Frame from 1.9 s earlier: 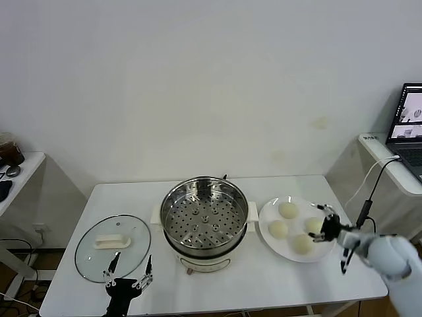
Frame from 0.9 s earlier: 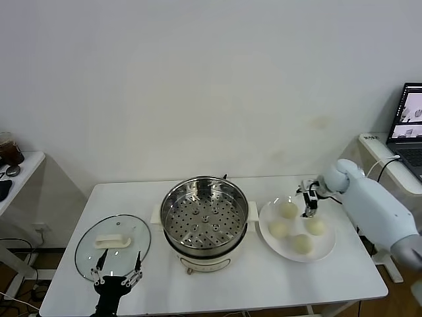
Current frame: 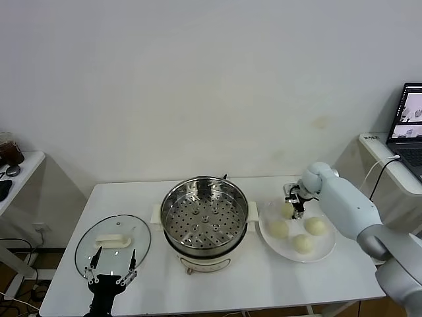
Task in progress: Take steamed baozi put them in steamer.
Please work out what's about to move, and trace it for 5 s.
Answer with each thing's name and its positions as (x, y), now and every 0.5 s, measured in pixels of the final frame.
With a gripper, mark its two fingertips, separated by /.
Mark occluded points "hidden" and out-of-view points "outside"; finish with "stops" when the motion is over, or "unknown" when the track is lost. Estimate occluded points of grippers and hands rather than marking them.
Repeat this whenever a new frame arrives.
white steamed bun: (289, 211) (290, 207) (260, 204) (231, 201) (201, 198) stops
robot's left gripper: (101, 247)/(133, 250) (99, 245)/(131, 248) (101, 242)/(133, 245) (96, 243)/(129, 245) (91, 243)/(125, 245) (90, 241)/(124, 243) (91, 240)/(124, 242) (90, 235)/(123, 237) (92, 234)/(125, 237) (88, 237)/(121, 240) (87, 237)/(120, 240)
robot's right gripper: (286, 203)/(291, 219) (290, 202)/(293, 212) (275, 169)/(280, 180) (218, 170)/(227, 181) (194, 198)/(208, 205) (196, 198)/(211, 201) (192, 194)/(215, 200) (225, 170)/(242, 189) (281, 191)/(291, 214) (284, 209)/(292, 230) (277, 217)/(284, 237)

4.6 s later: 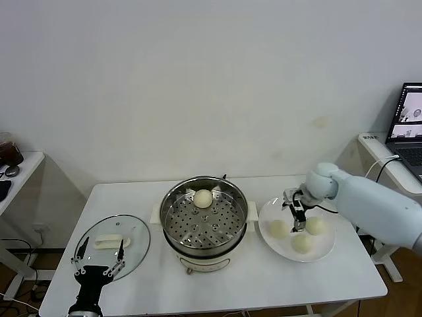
white steamed bun: (278, 229) (278, 229) (277, 227) (277, 210) (256, 179) (213, 193) (183, 207) (180, 214) stops
robot's left gripper: (88, 238)/(121, 240) (86, 237)/(120, 239) (86, 237)/(120, 240) (89, 234)/(123, 237) (92, 230)/(125, 233) (84, 230)/(118, 232) (83, 230)/(117, 232) (83, 230)/(117, 232) (86, 229)/(119, 232) (86, 231)/(120, 234) (80, 234)/(115, 237)
robot's right gripper: (282, 212)/(290, 233) (277, 218)/(284, 237) (276, 224)/(280, 235) (281, 205)/(285, 216) (248, 170)/(251, 183) (201, 187)/(203, 199) (184, 203)/(185, 216) (184, 201)/(186, 222) (219, 186)/(227, 210) (290, 206)/(301, 229) (309, 227)/(320, 251)

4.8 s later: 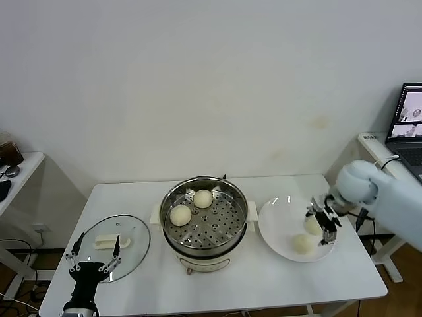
white steamed bun: (302, 244) (302, 244) (301, 230) (300, 217) (287, 202) (234, 189) (206, 219) (204, 232) stops
robot's left gripper: (83, 233)/(117, 236) (77, 234)/(112, 236) (77, 234)/(112, 236) (77, 233)/(111, 235) (78, 227)/(113, 230) (73, 228)/(109, 230) (71, 228)/(106, 229) (72, 228)/(107, 229) (70, 224)/(106, 226) (75, 219)/(110, 222) (77, 221)/(111, 225)
robot's right gripper: (306, 222)/(318, 245) (303, 228)/(313, 251) (296, 234)/(305, 252) (299, 234)/(304, 246) (286, 188)/(292, 200) (222, 186)/(233, 198) (196, 220)/(211, 226) (196, 234)/(213, 237) (195, 219)/(222, 226) (259, 179)/(275, 199) (316, 199)/(326, 222)

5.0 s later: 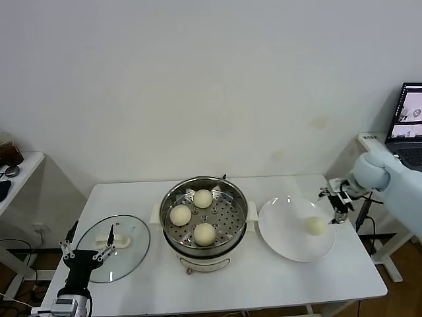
white steamed bun: (315, 226) (315, 226) (315, 226) (316, 224) (315, 216) (281, 188) (238, 192) (225, 210) stops
robot's left gripper: (77, 221)/(111, 225) (76, 223)/(111, 227) (76, 223)/(111, 226) (75, 223)/(110, 226) (75, 222)/(110, 225) (80, 216)/(114, 220) (79, 216)/(113, 220) (76, 218)/(110, 221) (76, 217)/(111, 220) (77, 217)/(112, 220) (82, 215)/(117, 218)
robot's right gripper: (316, 199)/(326, 222) (322, 213)/(331, 234) (315, 215)/(324, 235) (315, 220)/(321, 234) (316, 215)/(320, 225) (290, 177)/(293, 188) (235, 185)/(238, 196) (227, 205)/(228, 216) (228, 202)/(229, 220) (222, 187)/(223, 212) (228, 170)/(218, 195)

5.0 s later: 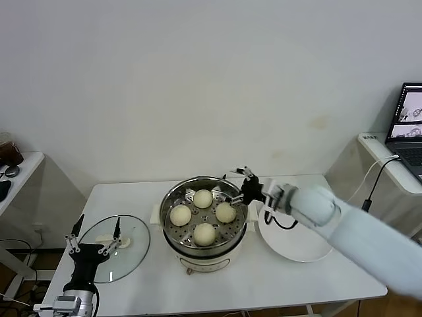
glass lid with white handle: (113, 248) (113, 248) (113, 248) (113, 248) (113, 248) (113, 248) (109, 247) (105, 246) (124, 233) (142, 220) (166, 208)
robot's left gripper: (82, 215)/(117, 218) (91, 217)/(124, 222) (85, 224)/(112, 236) (105, 235)/(113, 251) (107, 230)/(109, 245) (109, 221)/(110, 236) (110, 225)/(110, 231) (106, 223)/(106, 225) (90, 211)/(91, 213) (106, 188)/(108, 190) (154, 182)/(155, 184)
robot's right gripper: (228, 170)/(218, 195) (267, 178)/(245, 196) (334, 225)/(306, 231) (353, 246)/(323, 247) (352, 250)/(322, 252) (351, 253)/(321, 254) (347, 253)/(318, 255) (342, 253)/(313, 256) (337, 253)/(308, 257) (330, 253)/(301, 258) (322, 254)/(294, 259)

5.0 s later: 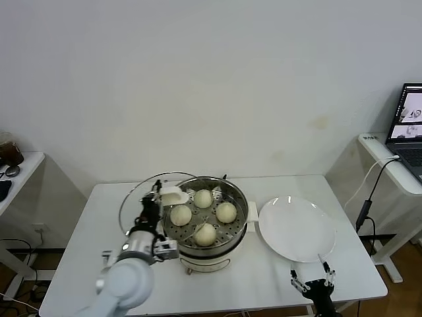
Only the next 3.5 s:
glass lid with white handle: (166, 208) (185, 209) (202, 209) (204, 211) stops
robot's left gripper: (154, 182)/(155, 184) (186, 180)/(187, 183) (199, 183)/(199, 185) (200, 183)/(200, 185) (200, 186)/(201, 188) (197, 183)/(199, 193) (188, 197)/(209, 215) (127, 239)/(160, 244)
robot's right gripper: (322, 254)/(294, 259) (316, 253)/(289, 259) (312, 254)/(286, 261) (311, 255)/(284, 261) (309, 255)/(283, 261) (309, 255)/(283, 261) stops

